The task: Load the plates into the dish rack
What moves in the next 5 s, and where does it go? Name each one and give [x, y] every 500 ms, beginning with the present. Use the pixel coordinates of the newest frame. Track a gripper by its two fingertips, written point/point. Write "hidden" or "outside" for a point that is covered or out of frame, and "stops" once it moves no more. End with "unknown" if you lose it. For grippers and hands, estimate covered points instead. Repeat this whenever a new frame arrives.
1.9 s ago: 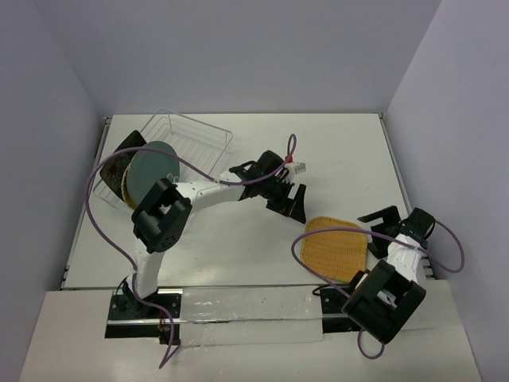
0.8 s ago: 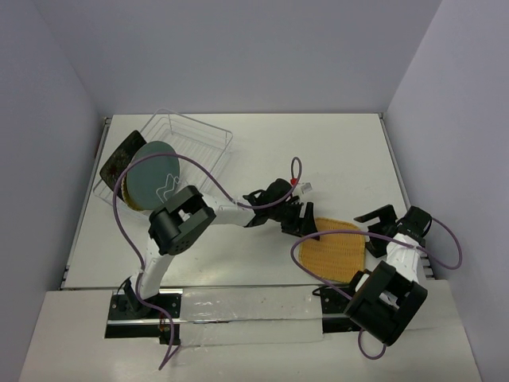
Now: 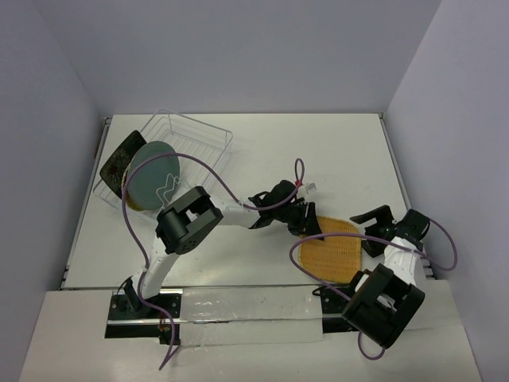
orange woven square plate: [330, 249] [327, 246] [313, 203] [239, 146] [191, 144] [160, 162] [157, 173] stops
robot's left gripper: [317, 238]/[324, 238] [319, 236]/[320, 236] [304, 190]/[305, 191] [232, 121]/[234, 122] [164, 132]/[165, 133] [153, 151]/[154, 152] [156, 161]/[157, 162] [156, 164]/[157, 164] [154, 164]/[156, 165] [154, 159]/[156, 159] [154, 164]/[156, 165]
robot's right gripper: [351, 218]/[359, 241] [348, 218]/[355, 241] [351, 207]/[360, 229] [365, 163]/[385, 181] [359, 171]/[381, 187] [357, 173]/[380, 188] [357, 176]/[379, 191] [357, 178]/[379, 194] stops

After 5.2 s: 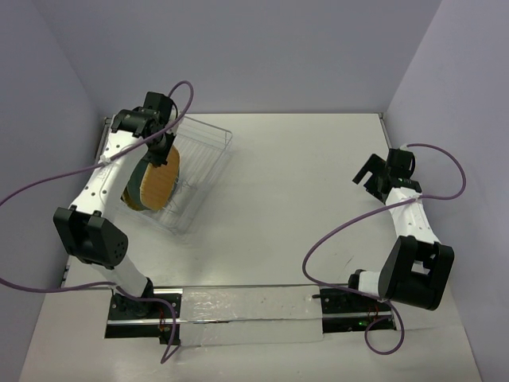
orange woven square plate: [160, 177] [165, 178] [166, 179] [163, 182] [160, 183] [164, 185] [167, 186] [168, 183] [162, 177] stops
robot's left gripper: [155, 164]/[156, 165] [159, 164]/[161, 164] [164, 159]/[166, 159] [154, 164]/[156, 164] [155, 167]/[156, 168] [161, 170]/[163, 170] [158, 169]/[167, 173] [151, 160]/[169, 165] [124, 157]/[155, 161] [116, 138]/[149, 138] [100, 120]/[132, 104]
robot's right gripper: [357, 181]/[379, 196] [357, 181]/[379, 196] [357, 181]/[379, 196] [357, 181]/[379, 196] [356, 180]/[378, 196] [357, 181]/[378, 196] [356, 182]/[378, 197] [356, 182]/[378, 197] [356, 180]/[378, 195] [355, 176]/[377, 191] [360, 167]/[383, 183]

